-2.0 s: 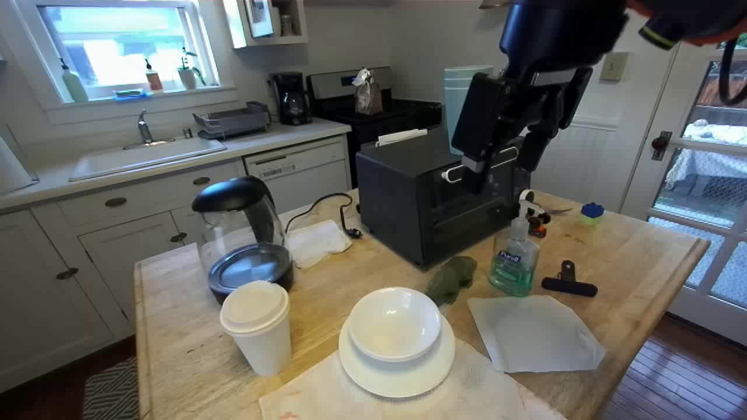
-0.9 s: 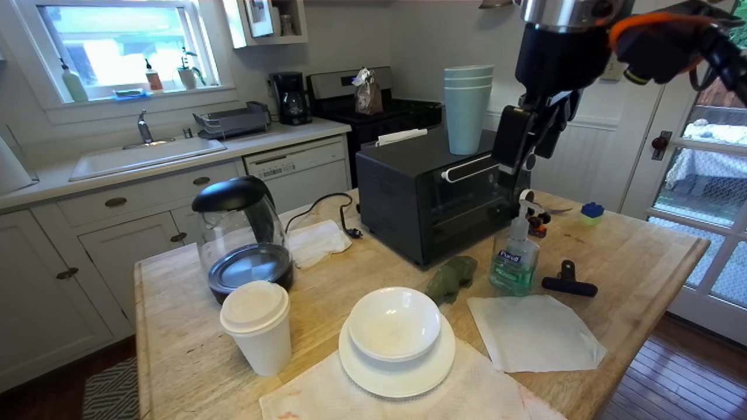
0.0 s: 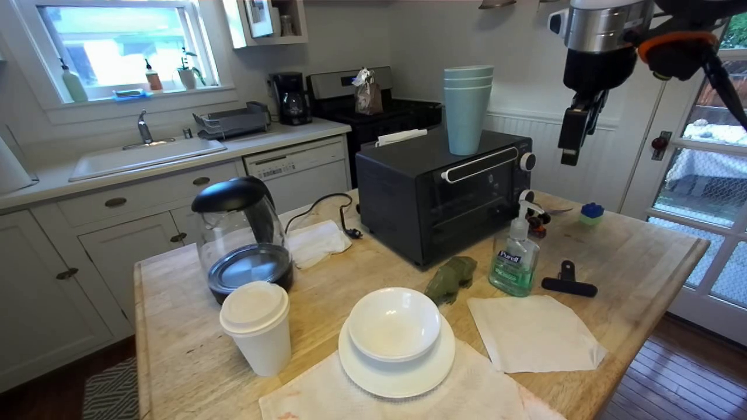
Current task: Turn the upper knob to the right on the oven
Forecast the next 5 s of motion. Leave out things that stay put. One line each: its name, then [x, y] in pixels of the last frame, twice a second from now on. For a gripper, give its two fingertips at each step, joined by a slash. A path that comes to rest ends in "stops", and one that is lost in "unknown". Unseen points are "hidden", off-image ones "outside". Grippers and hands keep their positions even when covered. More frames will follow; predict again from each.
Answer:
gripper: [584, 133]/[568, 162] [584, 133]/[566, 162] [592, 137]/[573, 166] [584, 142]/[564, 169] [565, 143]/[544, 167] [550, 152]/[528, 172] [546, 155]/[527, 175] [540, 153]/[525, 171] stops

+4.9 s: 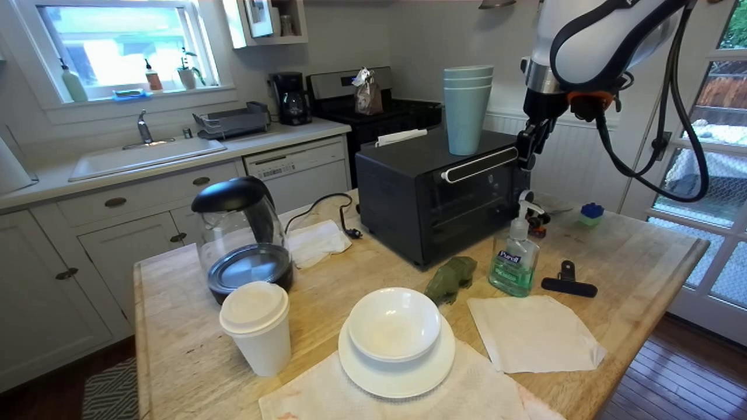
gripper: [535, 153]/[522, 167] [536, 157]/[524, 171] [534, 160]/[525, 170] [535, 162]/[524, 169] [535, 163]/[524, 169] [535, 165]/[523, 168] [535, 167]/[523, 167] [535, 167]/[522, 166] [535, 168]/[522, 166] [536, 169]/[522, 166] [542, 174]/[522, 169]

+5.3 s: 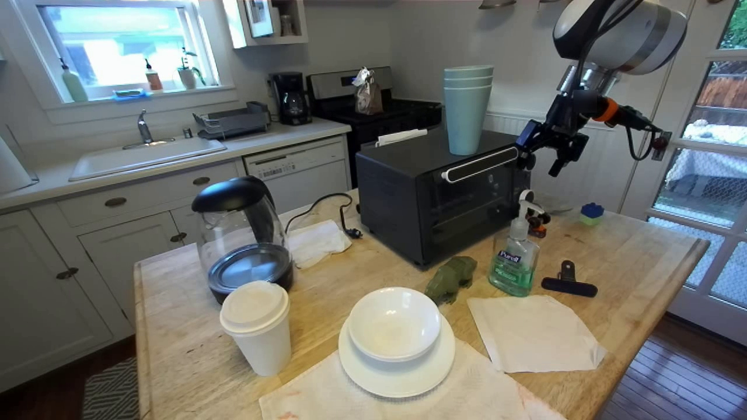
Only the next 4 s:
gripper: [551, 176]/[521, 171] [551, 174]/[522, 172] [551, 169]/[524, 170] [551, 162]/[524, 167] [560, 147]/[533, 152] [573, 137]/[546, 143] [577, 121]/[551, 127] [587, 106]/[563, 110] [590, 103]/[567, 108]

